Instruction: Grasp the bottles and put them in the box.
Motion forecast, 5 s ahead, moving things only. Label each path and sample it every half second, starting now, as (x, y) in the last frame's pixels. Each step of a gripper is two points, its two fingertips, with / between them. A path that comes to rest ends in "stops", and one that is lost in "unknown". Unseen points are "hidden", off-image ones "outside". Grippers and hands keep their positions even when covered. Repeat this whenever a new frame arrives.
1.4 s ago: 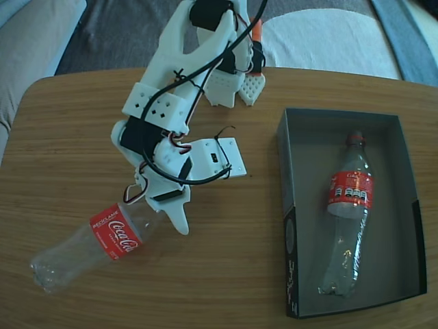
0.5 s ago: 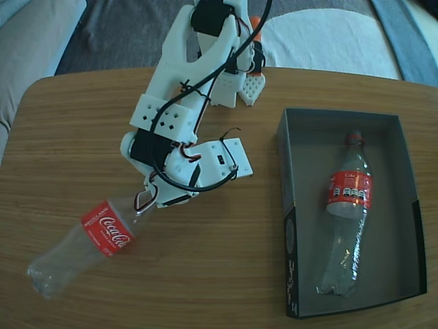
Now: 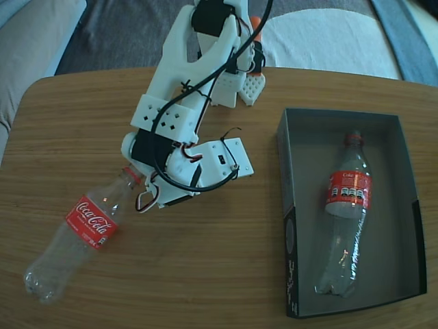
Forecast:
clear Coca-Cola bottle with red label: (79, 237) (80, 238) (82, 240) (84, 241) stops
gripper: (183, 184)/(184, 184) (174, 187)/(187, 221) (173, 193)/(196, 245) (199, 201)/(235, 248) (181, 187)/(223, 225) (146, 178)/(183, 223) (128, 162)/(163, 202) (131, 173)/(167, 211) (119, 174)/(152, 212) (124, 179)/(161, 214) (133, 184)/(170, 216)

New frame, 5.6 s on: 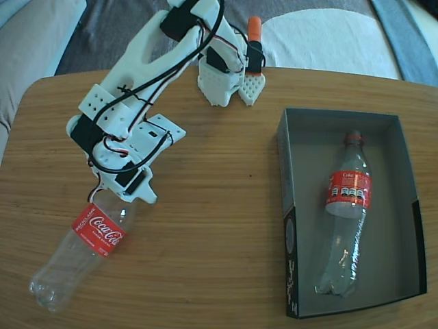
clear Coca-Cola bottle with red label: (86, 243) (88, 240) (90, 237) (92, 233) (192, 232) (282, 223) (329, 197) (362, 170) (369, 166) (378, 178) (392, 190)
gripper: (136, 186)/(153, 201) (133, 187)/(145, 197) (132, 194)/(142, 207) (155, 177)/(168, 190) (236, 152)/(256, 158) (300, 126)/(322, 128) (331, 104)/(352, 103) (345, 78)/(364, 74) (343, 80)/(360, 75) (352, 98)/(369, 95) (374, 107)/(390, 104)

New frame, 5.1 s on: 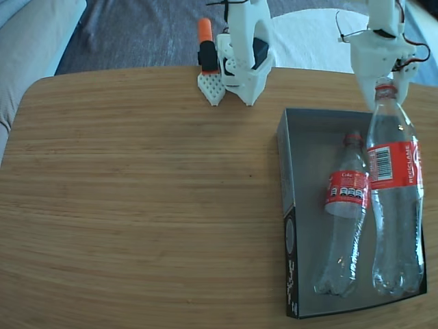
clear Coca-Cola bottle with red label: (396, 192) (397, 200) (394, 204) (392, 208) (386, 210) (380, 209) (385, 211) (373, 213) (368, 213) stops
clear Coca-Cola bottle with red label: (345, 217) (346, 217) (346, 217) (345, 217) (342, 216) (338, 215) (337, 215) (329, 211) stops
gripper: (376, 110)/(392, 107) (378, 118)/(394, 116) (378, 122)/(394, 120) (382, 129)/(398, 126) (374, 129)/(390, 126) (365, 130)/(380, 128) (365, 131)/(381, 129) (360, 130)/(397, 126) (346, 147)/(396, 156) (284, 186)/(346, 233) (191, 185)/(213, 254)

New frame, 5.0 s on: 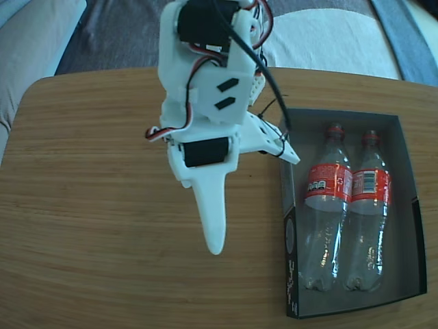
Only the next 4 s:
gripper: (191, 185)/(213, 254) (184, 178)/(181, 197) (204, 168)/(202, 174) (227, 159)/(226, 164) stops

